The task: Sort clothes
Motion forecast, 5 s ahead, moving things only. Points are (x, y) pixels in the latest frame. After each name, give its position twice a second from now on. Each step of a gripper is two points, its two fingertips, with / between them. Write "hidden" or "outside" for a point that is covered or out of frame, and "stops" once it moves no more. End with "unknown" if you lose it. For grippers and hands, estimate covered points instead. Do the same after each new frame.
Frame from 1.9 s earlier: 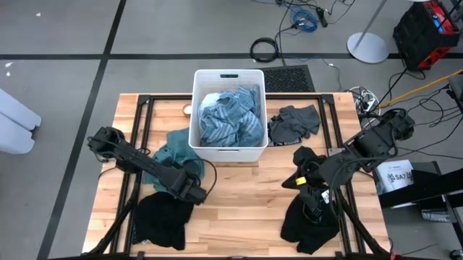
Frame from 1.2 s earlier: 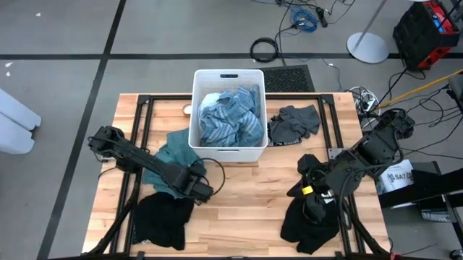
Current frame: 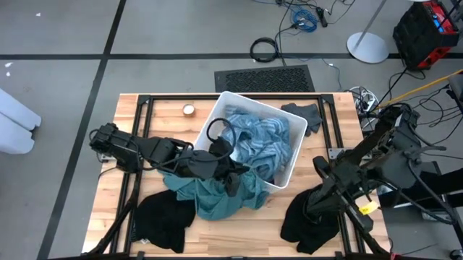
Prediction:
white plastic laundry bin: (251, 142) (252, 142) (251, 142) (247, 140) (237, 138) (221, 133) (221, 133) (221, 133) (221, 132) (219, 127) (219, 127)
teal dotted shirt: (216, 190) (210, 188) (199, 182) (195, 192) (194, 199) (195, 196) (194, 201) (198, 201) (199, 201) (199, 200) (201, 194)
robot's left gripper: (248, 167)/(248, 168) (229, 175)/(229, 175) (204, 168)/(204, 168) (179, 178)/(178, 179) (178, 178)/(177, 179) (178, 178)/(177, 179) (179, 192)/(179, 192) (192, 185)/(192, 185) (192, 184)/(192, 185) (193, 186)/(193, 187) (200, 148)/(200, 149)
robot's right gripper: (308, 210)/(308, 210) (312, 180)/(312, 180) (307, 174)/(307, 174) (299, 156)/(299, 156) (286, 136)/(286, 136) (271, 124)/(271, 124) (277, 163)/(277, 163) (263, 190)/(263, 190) (256, 170)/(256, 170) (255, 177)/(255, 177) (256, 201)/(256, 201)

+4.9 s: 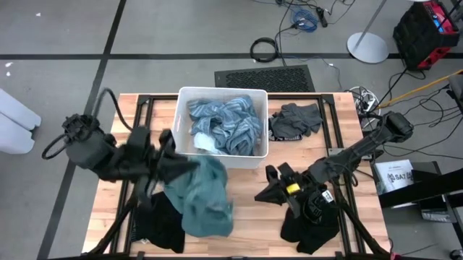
teal dotted shirt: (200, 195) (202, 188) (203, 182) (212, 177) (233, 175) (254, 173) (253, 180) (247, 185) (231, 177) (218, 171) (216, 168)
robot's left gripper: (200, 162)/(200, 162) (202, 141)/(202, 142) (202, 141)/(202, 142) (202, 141)/(202, 142) (203, 144)/(203, 145) (203, 146)/(203, 147) (202, 134)/(202, 134) (204, 134)/(204, 134) (205, 129)/(205, 129) (208, 121)/(208, 121) (207, 118)/(207, 119)
robot's right gripper: (255, 199)/(255, 199) (248, 196)/(247, 189) (236, 190)/(236, 175) (224, 186)/(225, 176) (247, 185)/(247, 185) (296, 154)/(296, 154) (314, 190)/(314, 190) (310, 196)/(309, 195) (291, 206)/(290, 196) (243, 220)/(241, 208) (223, 205)/(223, 194)

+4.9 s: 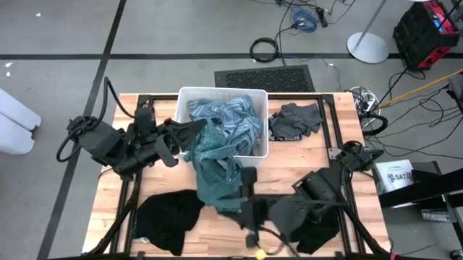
teal dotted shirt: (216, 168) (215, 168) (213, 167) (211, 166) (237, 170) (253, 164) (257, 172) (261, 193) (264, 214) (265, 222) (263, 222)
robot's left gripper: (207, 119)/(207, 120) (204, 114)/(205, 115) (204, 113)/(204, 114) (203, 117)/(203, 118) (203, 115)/(203, 116) (218, 105)/(218, 105) (208, 177)/(208, 178) (232, 217)/(232, 217) (235, 197)/(235, 197) (231, 206)/(231, 206) (222, 206)/(229, 209)
robot's right gripper: (218, 208)/(218, 197) (243, 190)/(248, 183) (240, 168)/(245, 161) (222, 177)/(222, 177) (272, 171)/(272, 171) (302, 138)/(302, 138) (320, 214)/(320, 214) (318, 221)/(318, 221) (292, 214)/(292, 214) (284, 219)/(285, 218) (282, 214)/(285, 205)

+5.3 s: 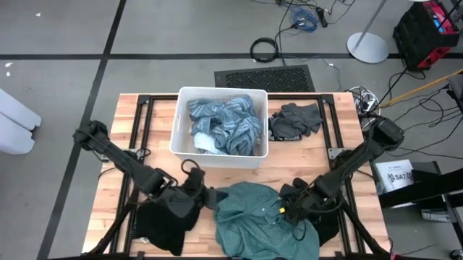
teal dotted shirt: (263, 222) (261, 221) (259, 220) (257, 218) (255, 219) stops
robot's left gripper: (222, 193)/(228, 195) (223, 183)/(228, 185) (223, 183)/(227, 185) (223, 183)/(227, 185) (223, 188)/(227, 191) (224, 194)/(229, 197) (223, 193)/(228, 196) (236, 194)/(238, 204) (254, 191)/(252, 202) (267, 193)/(264, 203) (265, 196)/(258, 213)
robot's right gripper: (282, 212)/(285, 201) (279, 210)/(282, 205) (281, 208)/(281, 207) (265, 203)/(265, 203) (248, 200)/(248, 200) (241, 208)/(244, 206) (240, 215)/(239, 213) (264, 199)/(260, 195) (286, 183)/(281, 178) (288, 189)/(284, 184) (288, 190)/(284, 185)

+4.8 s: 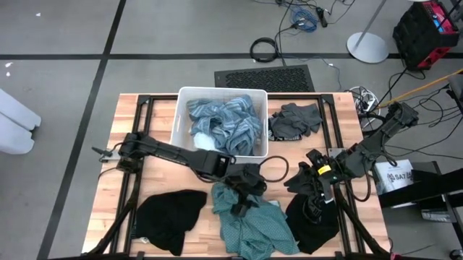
teal dotted shirt: (253, 220) (253, 221) (253, 221) (252, 220) (252, 220) (251, 219) (248, 216) (249, 208) (250, 187) (231, 139) (224, 127)
robot's left gripper: (262, 193)/(258, 207) (263, 198)/(255, 214) (250, 201)/(243, 216) (238, 214)/(227, 226) (236, 228)/(224, 239) (234, 223)/(225, 234) (228, 223)/(226, 226) (237, 203)/(236, 204) (239, 181)/(239, 182) (217, 117)/(218, 119) (204, 84)/(205, 85)
robot's right gripper: (288, 190)/(284, 185) (288, 190)/(284, 185) (285, 191)/(282, 186) (283, 192)/(281, 187) (282, 193)/(280, 188) (282, 193)/(280, 188) (283, 193)/(280, 188) (283, 193)/(280, 187) (280, 186)/(278, 178) stops

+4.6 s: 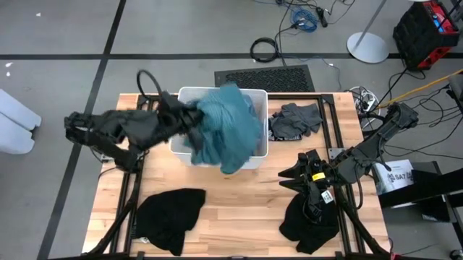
robot's left gripper: (211, 105)/(212, 106) (205, 84)/(207, 86) (216, 105)/(217, 106) (218, 121)/(219, 121) (214, 126)/(217, 129) (214, 117)/(221, 124) (214, 96)/(222, 103) (213, 138)/(217, 146) (223, 174)/(228, 186) (226, 172)/(232, 183) (229, 172)/(235, 182)
robot's right gripper: (280, 183)/(278, 175) (281, 186)/(279, 178) (282, 186)/(280, 179) (284, 191)/(282, 187) (289, 199)/(286, 193) (289, 200)/(286, 193) (289, 200)/(286, 193) (284, 201)/(283, 193) (294, 145)/(299, 144) (303, 147)/(309, 142) (297, 143)/(305, 139)

